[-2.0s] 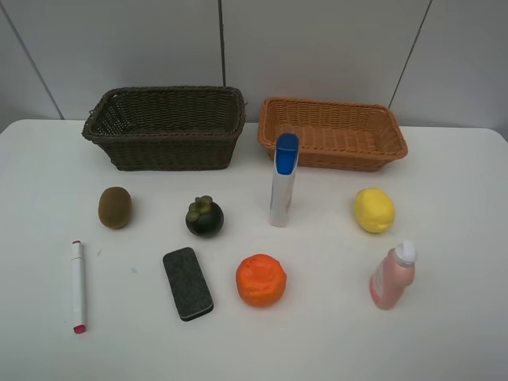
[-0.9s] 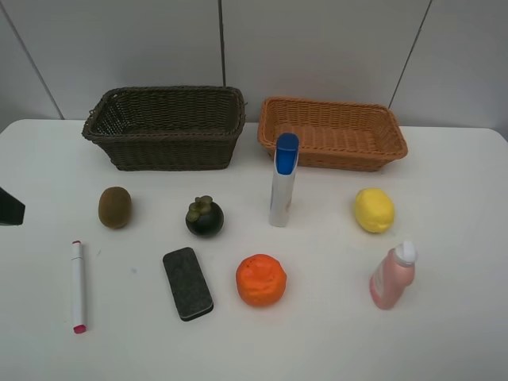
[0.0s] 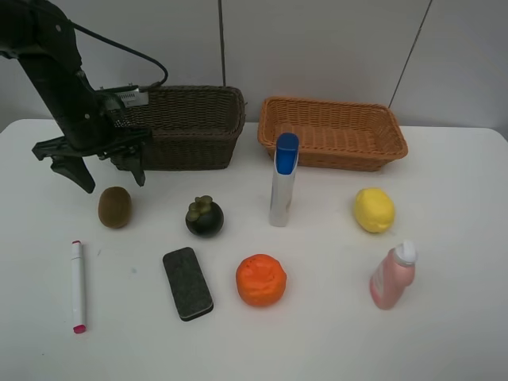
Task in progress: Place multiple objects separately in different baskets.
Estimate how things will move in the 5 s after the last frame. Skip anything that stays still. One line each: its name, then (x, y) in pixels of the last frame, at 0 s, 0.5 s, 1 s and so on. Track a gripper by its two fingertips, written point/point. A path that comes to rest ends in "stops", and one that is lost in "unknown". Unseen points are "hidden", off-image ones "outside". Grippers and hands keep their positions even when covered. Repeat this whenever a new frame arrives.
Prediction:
brown kiwi: (115, 207) (115, 207) (115, 207) (115, 206) (114, 204) (112, 165) (174, 112) (287, 67) (310, 114) (324, 133) (327, 133)
left gripper: (91, 192)/(142, 185) (91, 204)/(141, 200) (87, 212)/(136, 211) (91, 208)/(136, 208) (96, 203)/(135, 203) (95, 164)/(133, 161) (158, 110)/(193, 108) (275, 63)/(300, 65) (296, 81)/(327, 88) (273, 76)/(318, 86) (217, 89)/(262, 104)

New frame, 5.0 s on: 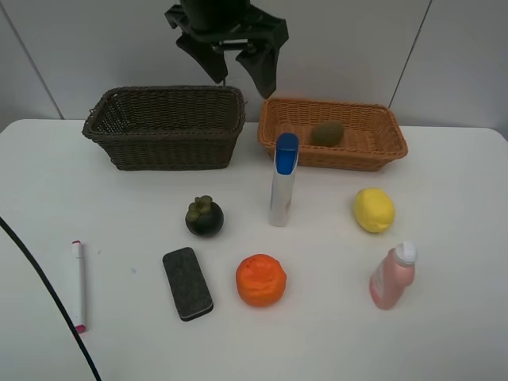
dark mangosteen: (205, 217) (205, 217) (205, 217) (204, 217) (199, 218) (194, 215) (237, 113) (283, 99) (300, 110) (307, 119) (307, 119)
left gripper: (219, 83)/(267, 98) (189, 160)/(211, 181) (196, 197)/(217, 214) (200, 214)/(220, 232) (195, 217)/(215, 237) (189, 215)/(209, 235) (231, 113)/(257, 129) (274, 94)/(300, 103) (265, 90)/(301, 98) (237, 84)/(286, 92) (174, 92)/(233, 102)

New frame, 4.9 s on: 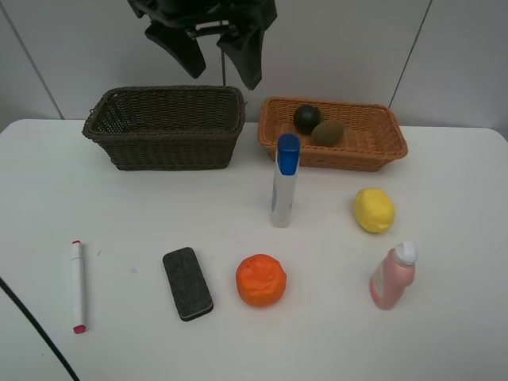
white marker with red ends: (78, 287) (78, 287) (78, 287) (78, 287) (78, 287) (78, 287) (70, 291) (88, 251) (125, 180) (163, 109) (187, 87)
left gripper: (196, 78)/(252, 89) (59, 166)/(135, 171) (5, 276)/(90, 280) (24, 279)/(96, 282) (39, 281)/(100, 284) (56, 279)/(99, 282) (66, 278)/(88, 280) (87, 237)/(102, 240) (122, 169)/(136, 171) (158, 100)/(170, 102) (159, 95)/(182, 94)

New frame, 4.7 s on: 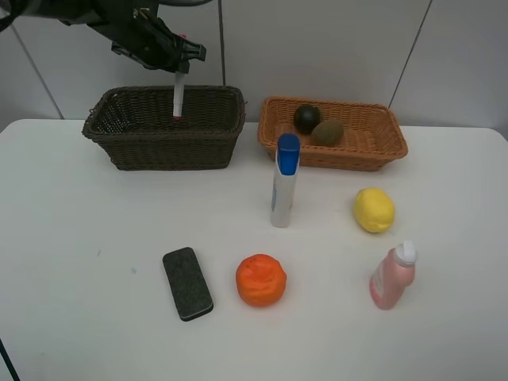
white marker with red ends: (179, 78) (192, 94) (205, 111) (210, 117) stops
black board eraser: (188, 284) (188, 284) (188, 284) (188, 284) (188, 284) (188, 284) (188, 284) (188, 285) (187, 286) (198, 247) (216, 185)
left gripper: (173, 70)/(185, 72) (149, 114)/(179, 111) (124, 159)/(173, 150) (126, 203)/(185, 193) (145, 246)/(208, 237) (147, 265)/(208, 257) (150, 281)/(207, 275) (157, 282)/(206, 278) (163, 284)/(205, 281) (176, 245)/(217, 244) (194, 182)/(237, 182)

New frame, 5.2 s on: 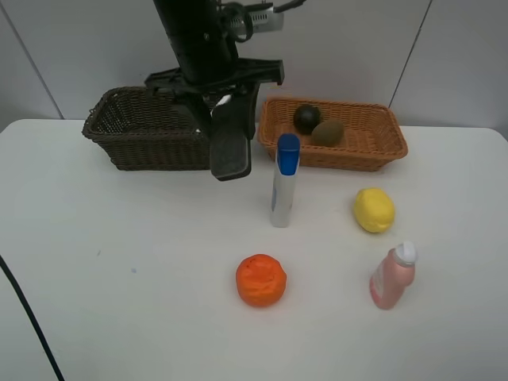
black board eraser: (230, 143) (218, 71) (184, 104) (176, 128) stops
left gripper: (210, 140)/(251, 139) (198, 64)/(234, 60) (158, 78)/(199, 79) (146, 89)/(190, 90) (121, 106)/(169, 102) (77, 132)/(123, 126) (0, 171)/(28, 167) outside outside outside outside

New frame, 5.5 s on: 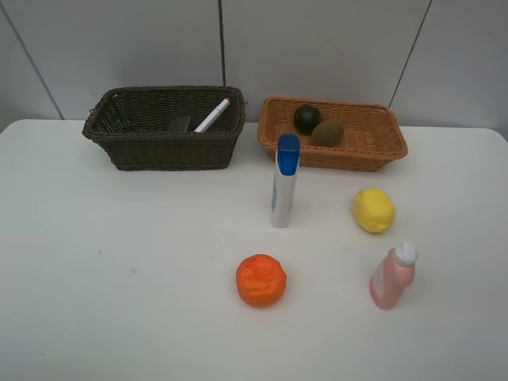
yellow lemon: (374, 210) (374, 210) (374, 210) (374, 211) (378, 208) (387, 187) (371, 161) (356, 136) (347, 121) stops
right gripper: outside outside (366, 199)/(417, 199) (354, 215)/(401, 212) (356, 222)/(397, 216) (365, 202)/(407, 191) (361, 176)/(404, 168) (357, 150)/(401, 145) (367, 128)/(416, 126) (405, 148)/(467, 148) (434, 187)/(505, 187)

